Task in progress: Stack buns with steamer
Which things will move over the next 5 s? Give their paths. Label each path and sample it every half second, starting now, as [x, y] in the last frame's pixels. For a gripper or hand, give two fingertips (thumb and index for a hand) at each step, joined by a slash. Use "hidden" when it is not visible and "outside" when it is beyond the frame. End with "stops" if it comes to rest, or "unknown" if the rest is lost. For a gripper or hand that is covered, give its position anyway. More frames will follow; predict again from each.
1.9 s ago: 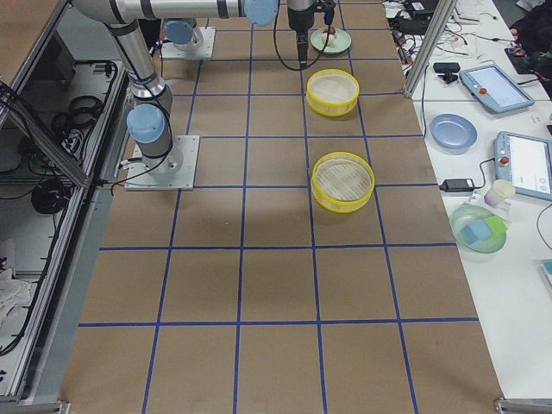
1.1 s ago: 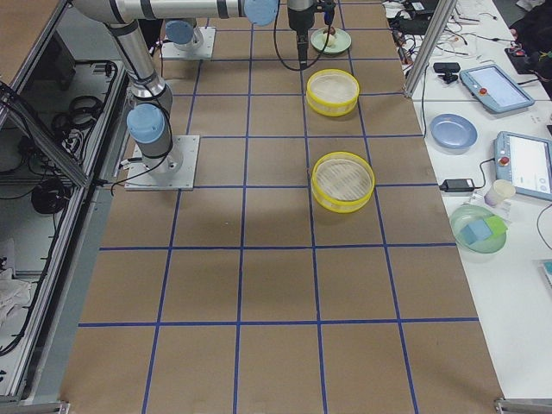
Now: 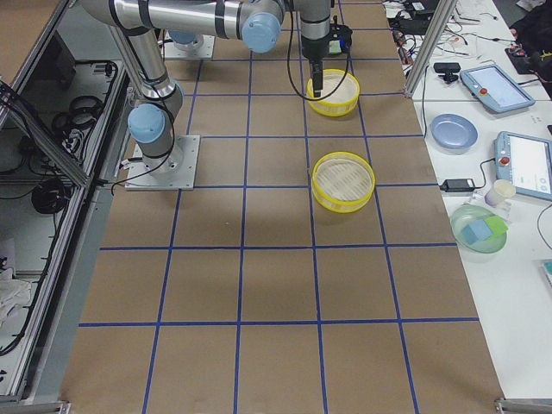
yellow steamer basket: [343, 181] [343, 181] [343, 181] [343, 182] [342, 182] [340, 183] [339, 174] [338, 161] [337, 148] [337, 138] [337, 127]
white bun: hidden [329, 41] [333, 37] [338, 41] [340, 54] [334, 70] hidden hidden hidden hidden hidden
hand on the left: outside outside outside outside outside outside outside outside [19, 34]/[21, 41] [31, 28]/[33, 35] [43, 21]/[46, 28]
robot's left gripper: [333, 14]/[326, 25] [334, 31]/[326, 40] [332, 37]/[331, 39] [343, 35]/[343, 36] [343, 58]/[344, 58] [334, 73]/[335, 74] [330, 69]/[338, 71] [333, 65]/[341, 67] [340, 39]/[347, 44] [341, 6]/[344, 14] outside/[338, 6]
robot's right gripper: [317, 87]/[319, 106] [331, 138]/[335, 159] [345, 175]/[351, 196] [349, 185]/[356, 206] [345, 198]/[351, 215] [347, 207]/[347, 209] [348, 201]/[349, 204] [348, 192]/[349, 194] [345, 172]/[345, 174] [344, 151]/[344, 153] [342, 137]/[342, 139]

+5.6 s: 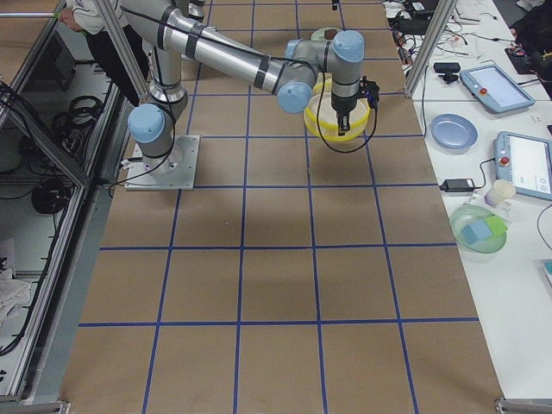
yellow steamer basket: [336, 116] [335, 106] [334, 96] [332, 92] [332, 83] [333, 75] [333, 73] [335, 80] stops
hand on the left: [57, 14]/[60, 21] [60, 14]/[63, 22] [61, 15]/[65, 23] [40, 28]/[43, 35] outside outside outside [45, 5]/[48, 13] outside outside outside
robot's left gripper: [331, 2]/[334, 11] [332, 12]/[337, 20] [333, 21]/[339, 29] [330, 29]/[336, 36] [330, 36]/[332, 39] [334, 30]/[335, 32] [339, 24]/[340, 25] [340, 21]/[341, 22] [342, 24]/[343, 24] [343, 27]/[344, 27] [345, 29]/[346, 29]
robot's right gripper: [341, 133]/[341, 135] [339, 124]/[339, 126] [336, 113]/[336, 115] [334, 107]/[335, 109] [331, 97]/[331, 99] [329, 83]/[329, 85] [334, 91]/[334, 93] [332, 97]/[331, 98] stops

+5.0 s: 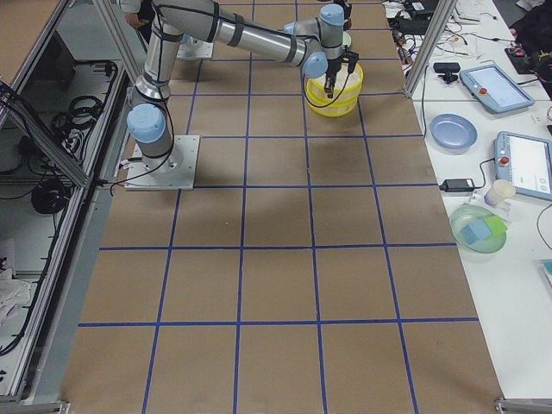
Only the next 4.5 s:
robot's left gripper: [345, 29]/[346, 29] [347, 27]/[348, 27] [345, 34]/[347, 34] [343, 51]/[344, 51] [335, 61]/[344, 61] [339, 41]/[347, 44] [331, 3]/[336, 11] outside outside outside
robot's right gripper: [331, 97]/[330, 98] [330, 98]/[329, 99] [330, 95]/[328, 101] [328, 78]/[326, 93] [313, 56]/[314, 73] [308, 50]/[310, 66] stops

